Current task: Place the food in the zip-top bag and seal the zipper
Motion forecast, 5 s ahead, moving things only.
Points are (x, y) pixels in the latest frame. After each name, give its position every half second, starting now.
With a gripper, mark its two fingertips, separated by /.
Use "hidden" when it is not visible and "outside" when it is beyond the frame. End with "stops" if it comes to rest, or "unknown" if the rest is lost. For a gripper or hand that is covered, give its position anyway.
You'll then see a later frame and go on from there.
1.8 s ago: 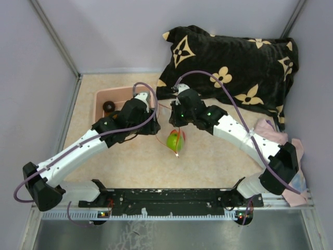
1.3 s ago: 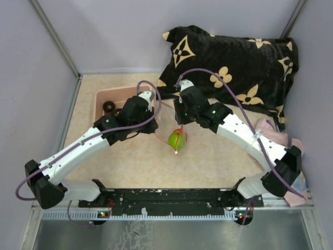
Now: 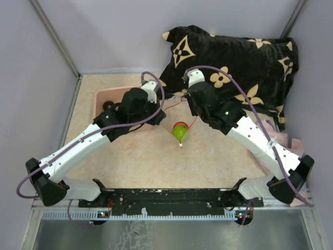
clear zip-top bag with orange zipper: (179, 120) (182, 121) (180, 119) (178, 120) (175, 120) (175, 120) (174, 120) stops
dark purple plum: (109, 107) (109, 107) hidden (109, 107) hidden hidden hidden hidden (144, 112) (162, 118) (168, 119)
robot's left gripper: (165, 115)/(165, 115) (162, 108)/(170, 110) (121, 97)/(135, 95) (106, 105)/(121, 103) (103, 109)/(118, 108) (106, 104)/(117, 104) (108, 100)/(119, 100) (115, 99)/(127, 98) (145, 110)/(154, 113) (163, 117)/(173, 121) (163, 113)/(174, 115)
robot's right gripper: (195, 102)/(195, 102) (190, 104)/(191, 104) (187, 101)/(187, 101) (181, 102)/(181, 102) (179, 103)/(179, 103) (178, 103)/(178, 103) (178, 103)/(178, 103) (177, 103)/(177, 103) (174, 106)/(174, 105) (172, 105)/(172, 105) (170, 106)/(171, 106)

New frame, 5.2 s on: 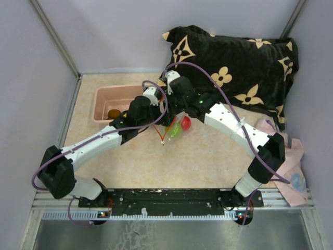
clear zip-top bag with orange zipper: (172, 120) (174, 120) (175, 120) (174, 119) (173, 119) (173, 123) (174, 123) (179, 119) (183, 117) (187, 115) (186, 116)
green apple: (174, 130) (178, 130) (180, 130) (178, 130) (174, 131) (170, 136) (171, 139) (180, 135) (183, 134) (190, 128) (190, 128)
red apple: (184, 123) (185, 123) (185, 123) (182, 127) (173, 135) (165, 141) (167, 143) (177, 138) (181, 132) (191, 124) (191, 124)
dark purple plum: (169, 119) (171, 118) (173, 119) (172, 119) (172, 121) (171, 127) (171, 129) (180, 122) (180, 119) (190, 112) (190, 112)
robot's left gripper: (162, 113)/(176, 115) (155, 114)/(168, 114) (158, 138)/(170, 137) (170, 136)/(170, 136) (169, 116)/(169, 116) (167, 131)/(167, 131) (165, 128)/(165, 128) (163, 125)/(170, 126) (155, 105)/(169, 107) (132, 99)/(147, 98) (130, 108)/(145, 108)
robot's right gripper: (171, 106)/(171, 106) (172, 103)/(172, 103) (172, 102)/(172, 102) (173, 105)/(173, 105) (186, 103)/(186, 103) (189, 109)/(189, 109) (194, 107)/(195, 107) (192, 101)/(192, 101) (189, 97)/(189, 97) (194, 94)/(194, 94) (191, 96)/(192, 96)

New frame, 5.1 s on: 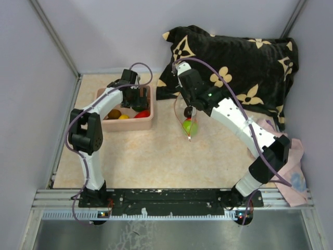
clear zip-top bag with orange zipper: (186, 116) (185, 115) (184, 116) (184, 116) (184, 115) (179, 113) (178, 113) (178, 113) (176, 113) stops
green apple: (190, 128) (189, 128) (188, 128) (187, 129) (187, 129) (182, 129) (181, 129) (180, 128) (178, 128) (176, 128) (179, 129)
red apple: (190, 124) (190, 124) (190, 125) (190, 125) (189, 125) (182, 126) stops
dark purple plum: (190, 112) (189, 112) (189, 112) (189, 112) (187, 113) (180, 114) (178, 115) (177, 114) (179, 114) (182, 114) (180, 112)
dark green avocado: (139, 106) (139, 106) (136, 106) (131, 103) (133, 101) (156, 105) (165, 105) (168, 106) (164, 107) (158, 108) (163, 103)
robot's left gripper: (130, 107)/(145, 107) (132, 104)/(146, 104) (130, 109)/(142, 109) (126, 101)/(138, 100) (131, 95)/(142, 95) (159, 102)/(167, 105) (169, 101)/(177, 103) (167, 101)/(177, 101) (164, 101)/(174, 100) (156, 104)/(166, 102) (162, 97)/(172, 95)
robot's right gripper: (191, 96)/(191, 96) (190, 96)/(190, 96) (189, 97)/(189, 97) (187, 98)/(187, 98) (185, 98)/(185, 98) (181, 95)/(181, 95) (176, 97)/(176, 97) (177, 96)/(177, 96) (177, 94)/(177, 94) (181, 94)/(181, 94) (179, 96)/(179, 96)

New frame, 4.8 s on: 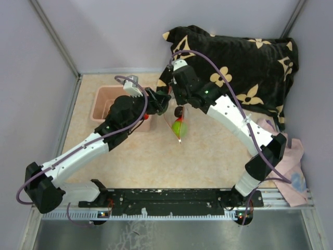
green apple: (179, 129) (179, 129) (179, 129) (179, 128) (178, 128) (178, 128) (177, 128) (176, 128) (172, 133) (175, 138) (178, 136)
red apple: (181, 125) (181, 126) (181, 125) (181, 125) (182, 124) (182, 124) (182, 124) (182, 123) (173, 134) (174, 144) (179, 142)
dark purple plum: (180, 112) (181, 112) (181, 112) (181, 111) (181, 111) (181, 111) (181, 110) (181, 110) (176, 121) (176, 129) (182, 128)
dark green avocado: (161, 103) (165, 104) (167, 109) (169, 114) (170, 120) (172, 125) (172, 128) (170, 128) (173, 122) (177, 119) (183, 116)
robot's left gripper: (160, 97)/(170, 96) (166, 98)/(175, 97) (167, 98)/(176, 97) (162, 106)/(173, 105) (161, 102)/(176, 101) (147, 110)/(163, 109) (157, 131)/(167, 130) (165, 132)/(165, 132) (170, 118)/(170, 118) (170, 127)/(171, 127) (147, 113)/(158, 111)
robot's right gripper: (179, 97)/(179, 97) (179, 96)/(180, 96) (182, 95)/(182, 95) (177, 96)/(177, 96) (176, 96)/(176, 96) (176, 96)/(176, 96) (176, 100)/(176, 99) (177, 98)/(177, 98) (184, 98)/(185, 98) (190, 101)/(190, 101) (192, 99)/(192, 99)

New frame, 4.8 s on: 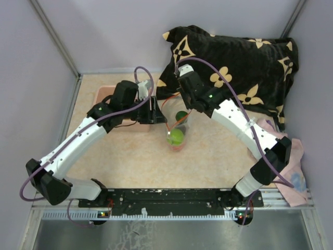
clear zip-top bag with orange zipper: (176, 121) (180, 120) stops
green apple: (175, 136) (181, 135) (184, 135) stops
red apple: (176, 144) (181, 141) (185, 139) stops
dark purple plum: (180, 130) (184, 127) (187, 125) (187, 124) stops
dark green avocado: (182, 117) (184, 114) (186, 112) (185, 112) (184, 113) (182, 113) stops
brown kiwi: hidden hidden (114, 113) (116, 119) (117, 124) (117, 125) (116, 126) (117, 126) (117, 126) (118, 126) (122, 116)
yellow pear: hidden hidden (122, 118) (117, 132) (113, 141) (112, 140) stops
red chili pepper: hidden hidden (141, 118) (134, 134) (128, 145) (126, 146) stops
pink plastic bin: (122, 108) (122, 108) (122, 108) (121, 119) (120, 126) (118, 127) stops
robot's left gripper: (159, 120)/(166, 120) (143, 109)/(156, 107) (148, 114)/(161, 112) (132, 135)/(146, 133) (112, 143)/(127, 137) (109, 122)/(124, 117) (107, 122)/(119, 116) (111, 127)/(121, 122) (113, 127)/(121, 123) (115, 126)/(123, 121) (116, 111)/(124, 107)
robot's right gripper: (191, 100)/(191, 100) (194, 98)/(194, 98) (193, 95)/(194, 95) (192, 94)/(192, 94) (190, 94)/(191, 94) (188, 94)/(188, 94) stops

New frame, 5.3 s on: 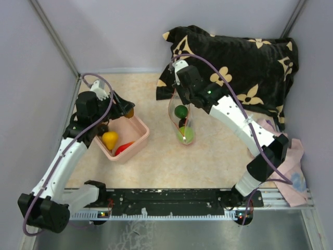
brown kiwi: (129, 111) (152, 107) (166, 105) (173, 107) (171, 109) (171, 114) (174, 120) (177, 123) (178, 125) stops
yellow pear: (110, 140) (110, 140) (110, 140) (110, 140) (110, 140) (110, 140) (110, 140) (110, 140) (110, 140) (111, 140) (117, 139)
robot's left gripper: (126, 107)/(134, 104) (151, 100)/(157, 100) (168, 98)/(174, 97) (173, 99)/(180, 99) (167, 105)/(175, 104) (166, 107)/(177, 106) (156, 99)/(171, 99) (124, 118)/(141, 111) (104, 133)/(121, 126) (104, 137)/(120, 132) (109, 140)/(124, 134)
robot's right gripper: (184, 95)/(185, 95) (181, 96)/(181, 96) (180, 96)/(181, 96) (183, 94)/(183, 94) (181, 95)/(182, 95) (181, 95)/(181, 95) (180, 94)/(180, 94) (183, 98)/(183, 98) (185, 99)/(185, 99) (188, 104)/(188, 104) (191, 104)/(191, 104)

